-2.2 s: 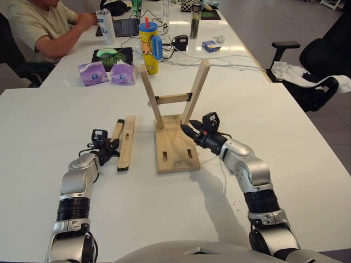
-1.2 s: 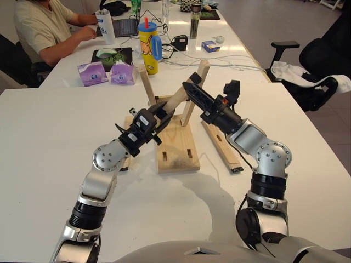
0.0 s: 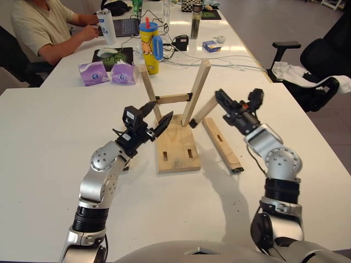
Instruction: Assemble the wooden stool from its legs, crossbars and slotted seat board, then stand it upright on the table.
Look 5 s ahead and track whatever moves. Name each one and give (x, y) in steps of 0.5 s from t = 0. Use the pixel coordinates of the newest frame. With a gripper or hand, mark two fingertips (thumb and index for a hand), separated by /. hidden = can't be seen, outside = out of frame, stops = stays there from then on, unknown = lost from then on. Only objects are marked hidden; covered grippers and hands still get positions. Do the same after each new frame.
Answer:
short wooden crossbar with black ends: (206, 110) (234, 120) (230, 125) (227, 127) (226, 127) (226, 126) (226, 126) (226, 126) (223, 126) (224, 127) (234, 119)
slotted wooden leg: (222, 145) (222, 145) (221, 145) (222, 144) (223, 144) (223, 145) (221, 144) (223, 144) (222, 143) (220, 142) (227, 134)
left gripper: (156, 101)/(173, 111) (152, 104)/(169, 112) (152, 104)/(169, 112) (151, 103)/(168, 112) (151, 103)/(168, 112) (152, 104)/(168, 112) (152, 102)/(169, 110) (148, 104)/(165, 111) (146, 106)/(163, 112) (148, 108)/(164, 115) (176, 143)/(186, 160)
right gripper: (215, 92)/(221, 89) (241, 104)/(247, 101) (237, 109)/(242, 106) (229, 113)/(235, 110) (224, 118)/(230, 114) (229, 60)/(239, 57) (222, 77)/(231, 75) (200, 111)/(208, 104) (218, 141)/(230, 133) (220, 151)/(234, 144) (224, 142)/(237, 139)
hand on the left: (97, 29)/(100, 30) (98, 31)/(101, 33) (99, 34)/(102, 37) (97, 32)/(100, 34) (94, 29)/(97, 30) (93, 29)/(97, 30) (93, 31)/(97, 32) (100, 32)/(103, 33) stops

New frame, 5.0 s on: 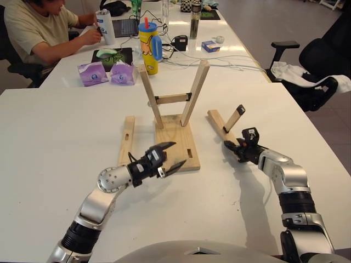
wooden stool seat with two attached legs: (175, 127) (174, 119) (173, 117) (173, 117) (173, 117) (173, 117) (173, 117) (174, 115) (175, 112) stops
short wooden crossbar with black ends: (234, 119) (248, 91) (242, 62) (216, 85) (209, 97) (185, 93) (147, 82) (146, 88) (170, 105) (177, 108) (182, 112)
slotted wooden leg: (227, 134) (230, 106) (205, 77) (183, 107) (180, 123) (157, 116) (120, 101) (120, 102) (146, 115) (151, 115) (156, 117)
left gripper: (176, 143)/(186, 160) (167, 145)/(174, 161) (163, 111)/(177, 121) (168, 98)/(173, 99) (170, 107)/(175, 108) (151, 103)/(155, 106) (117, 90)/(122, 94) (119, 92)/(125, 98) (146, 105)/(151, 114) (153, 103)/(159, 115) (156, 111)/(162, 124)
right gripper: (224, 142)/(237, 139) (225, 115)/(240, 114) (206, 96)/(217, 95) (193, 126)/(201, 121) (191, 140)/(198, 132) (189, 148)/(194, 137) (185, 156)/(190, 142) (184, 149)/(190, 136) (185, 132)/(192, 123) (180, 141)/(188, 134) (177, 144)/(185, 137)

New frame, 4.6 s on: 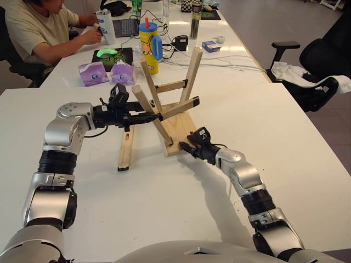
short wooden crossbar with black ends: (179, 109) (183, 113) (186, 117) (186, 119) (186, 119) (185, 119) (185, 119) (184, 119) (181, 119) (175, 120) (169, 121)
slotted wooden leg: (152, 116) (157, 118) (161, 119) (160, 120) (159, 120) (159, 120) (158, 120) (157, 119) (154, 118) (148, 117) (142, 116)
slotted wooden leg: (127, 144) (127, 144) (127, 144) (127, 144) (127, 144) (126, 144) (126, 144) (126, 144) (122, 131) (111, 101) (100, 71)
left gripper: (155, 103)/(160, 116) (157, 113)/(163, 126) (159, 123)/(165, 137) (127, 140)/(143, 144) (111, 144)/(130, 144) (106, 140)/(123, 139) (109, 142)/(125, 141) (114, 146)/(130, 145) (112, 139)/(128, 138) (102, 115)/(118, 115) (91, 92)/(109, 92)
right gripper: (179, 142)/(187, 136) (177, 144)/(185, 137) (175, 145)/(183, 138) (172, 151)/(180, 144) (178, 151)/(187, 145) (192, 148)/(199, 141) (194, 150)/(201, 144) (194, 154)/(200, 147) (196, 152)/(203, 146) (202, 142)/(209, 137) (207, 133)/(216, 128)

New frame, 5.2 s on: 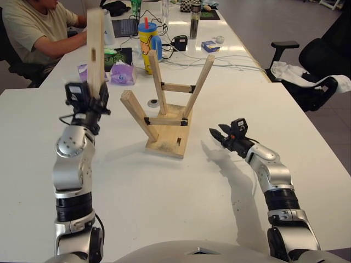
wooden stool seat with two attached legs: (173, 113) (173, 113) (173, 113) (173, 113) (173, 113) (173, 113) (173, 113) (171, 111) (167, 111) (162, 110) (158, 109)
short wooden crossbar with black ends: (166, 122) (166, 122) (166, 122) (166, 122) (166, 122) (166, 122) (166, 122) (165, 120) (161, 120) (156, 120) (153, 119)
slotted wooden leg: (139, 116) (139, 116) (139, 116) (139, 116) (139, 116) (139, 116) (139, 116) (138, 115) (135, 115) (130, 114) (127, 114)
slotted wooden leg: (95, 59) (190, 56) (235, 84) (234, 113) (228, 118) (224, 111) (208, 119) (200, 116) (191, 116) (182, 116) (177, 116)
left gripper: (87, 82)/(105, 82) (159, 92)/(174, 98) (191, 116)/(204, 126) (192, 135)/(202, 147) (190, 136)/(197, 150) (162, 146)/(175, 161) (165, 145)/(177, 162) (165, 142)/(178, 159) (164, 140)/(178, 156) (164, 139)/(178, 154) (160, 139)/(175, 153)
right gripper: (210, 129)/(218, 125) (231, 104)/(227, 101) (254, 90)/(233, 91) (245, 97)/(230, 97) (236, 102)/(229, 101) (226, 101)/(228, 97) (207, 112)/(209, 105) (196, 115)/(197, 104) (184, 116)/(185, 104) (175, 116)/(176, 104) (172, 117)/(174, 104)
hand on the left: (98, 28)/(101, 30) (98, 28)/(101, 30) (98, 29)/(101, 31) (98, 30)/(101, 33) (97, 36)/(100, 42) (99, 37)/(102, 43) (99, 38)/(103, 44) (97, 28)/(101, 31) (96, 27)/(100, 30) stops

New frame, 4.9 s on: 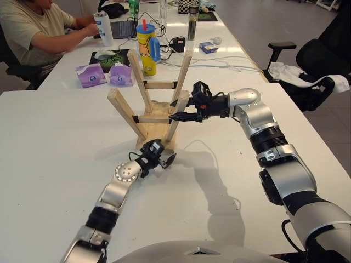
wooden stool seat with two attached legs: (159, 109) (158, 107) (157, 106) (156, 107) (155, 106) (151, 111) (149, 119) (150, 125) (150, 126) (160, 127) (163, 125)
short wooden crossbar with black ends: (153, 119) (153, 117) (153, 116) (152, 116) (151, 116) (138, 120) (148, 120) (179, 115) (185, 114) (191, 113) (189, 101)
slotted wooden leg: (127, 114) (128, 112) (128, 111) (127, 112) (126, 111) (113, 111) (134, 118) (183, 127) (192, 129) (203, 127) (204, 109)
slotted wooden leg: (177, 116) (177, 113) (177, 111) (176, 112) (175, 111) (160, 119) (140, 126) (125, 130) (121, 130) (132, 133) (133, 137)
left gripper: (161, 140)/(176, 153) (155, 138)/(172, 151) (150, 137)/(168, 148) (149, 137)/(168, 148) (151, 139)/(168, 151) (128, 143)/(147, 153) (108, 144)/(129, 152) (102, 143)/(123, 149) (99, 141)/(121, 149) (113, 140)/(132, 152) (122, 147)/(141, 159)
right gripper: (169, 117)/(170, 105) (184, 116)/(188, 103) (192, 110)/(199, 97) (171, 78)/(181, 70) (174, 82)/(181, 74) (166, 109)/(169, 98) (158, 137)/(160, 126) (163, 165)/(165, 156) (206, 151)/(209, 148) (205, 149)/(208, 147) (210, 135)/(213, 133)

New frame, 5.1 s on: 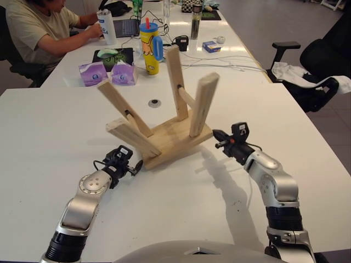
wooden stool seat with two attached legs: (163, 124) (167, 100) (167, 100) (167, 100) (170, 107) (178, 125) (171, 126) (166, 127) (160, 132) (165, 134) (173, 136)
short wooden crossbar with black ends: (188, 99) (179, 104) (179, 104) (179, 103) (180, 112) (183, 136) (178, 138) (171, 140) (148, 145) (162, 140) (186, 132)
slotted wooden leg: (204, 105) (198, 94) (199, 94) (199, 93) (202, 103) (211, 128) (205, 128) (200, 131) (175, 144) (186, 145) (207, 141)
slotted wooden leg: (133, 138) (159, 106) (159, 106) (159, 106) (157, 114) (154, 134) (149, 138) (142, 139) (119, 136) (124, 139) (138, 145)
left gripper: (123, 149)/(143, 160) (149, 127)/(170, 140) (148, 118)/(167, 131) (151, 111)/(167, 123) (158, 118)/(170, 129) (163, 137)/(168, 151) (157, 142)/(164, 159) (125, 166)/(132, 187) (114, 164)/(127, 180) (110, 164)/(128, 174) (106, 165)/(129, 171)
right gripper: (212, 131)/(214, 130) (194, 135)/(196, 134) (190, 138)/(193, 136) (187, 139)/(189, 138) (195, 140)/(197, 139) (220, 144)/(222, 142) (205, 145)/(207, 143) (194, 163)/(197, 161) (199, 170)/(201, 168) (203, 168)/(205, 167) (207, 166)/(209, 164)

